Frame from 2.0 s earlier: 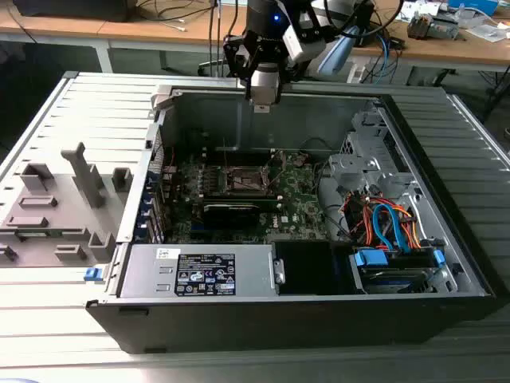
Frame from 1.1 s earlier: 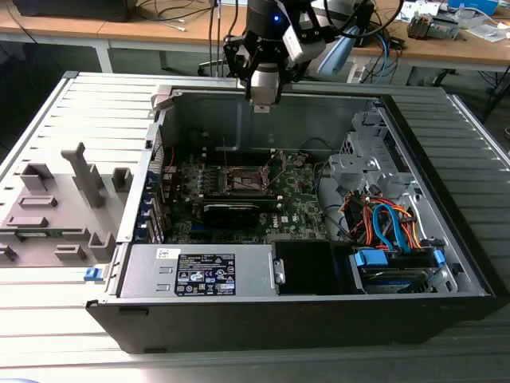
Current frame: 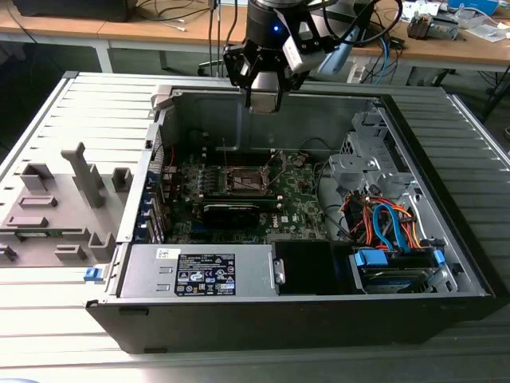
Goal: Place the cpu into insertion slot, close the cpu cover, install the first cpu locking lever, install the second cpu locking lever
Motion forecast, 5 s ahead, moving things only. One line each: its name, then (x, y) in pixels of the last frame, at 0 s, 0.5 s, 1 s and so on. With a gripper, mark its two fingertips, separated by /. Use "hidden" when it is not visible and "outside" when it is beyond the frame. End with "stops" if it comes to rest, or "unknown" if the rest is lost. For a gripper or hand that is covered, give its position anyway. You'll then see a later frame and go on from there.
silver CPU chip: (263, 103) (263, 104) (263, 106) (263, 106) (263, 108) (263, 110) (262, 111) stops
gripper: (275, 106)/(250, 104) (275, 108)/(250, 107) (275, 111)/(249, 109) (275, 111)/(249, 110) (275, 112)/(249, 111) (275, 115)/(250, 113) stops

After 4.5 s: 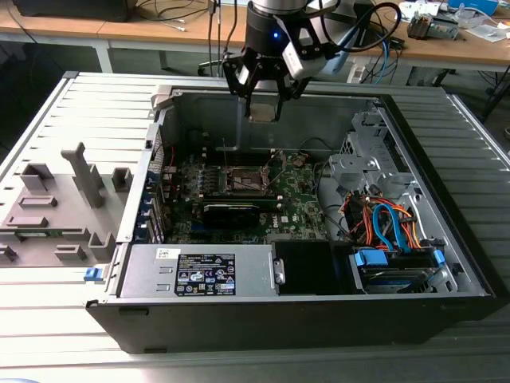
silver CPU chip: (262, 113) (261, 115) (261, 117) (260, 120) (259, 124) (258, 126) (258, 127) (257, 129) (256, 130) (255, 132) (253, 133)
gripper: (275, 117)/(249, 116) (275, 118)/(249, 116) (275, 118)/(249, 117) (273, 121)/(248, 119) (272, 129)/(246, 127) (271, 131)/(246, 130) (271, 132)/(246, 130) (270, 133)/(245, 132) (269, 135)/(244, 133) (268, 136)/(243, 135) (265, 137)/(240, 136)

